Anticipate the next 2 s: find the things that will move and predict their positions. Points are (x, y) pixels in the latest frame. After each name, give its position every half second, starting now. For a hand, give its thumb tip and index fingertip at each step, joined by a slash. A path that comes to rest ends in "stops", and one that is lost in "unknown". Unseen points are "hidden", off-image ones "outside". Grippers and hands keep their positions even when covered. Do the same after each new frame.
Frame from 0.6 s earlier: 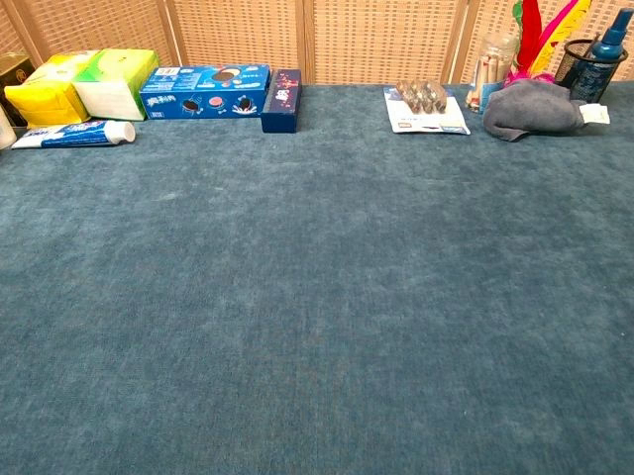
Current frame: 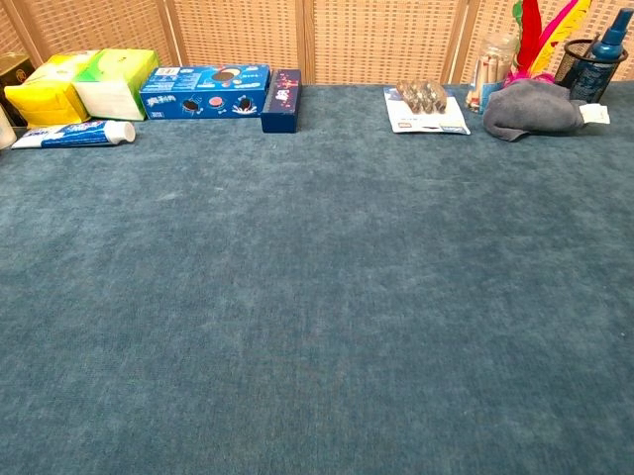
right robot hand: outside outside (445, 41)/(328, 122) (320, 75)/(227, 189) (283, 55)/(206, 180)

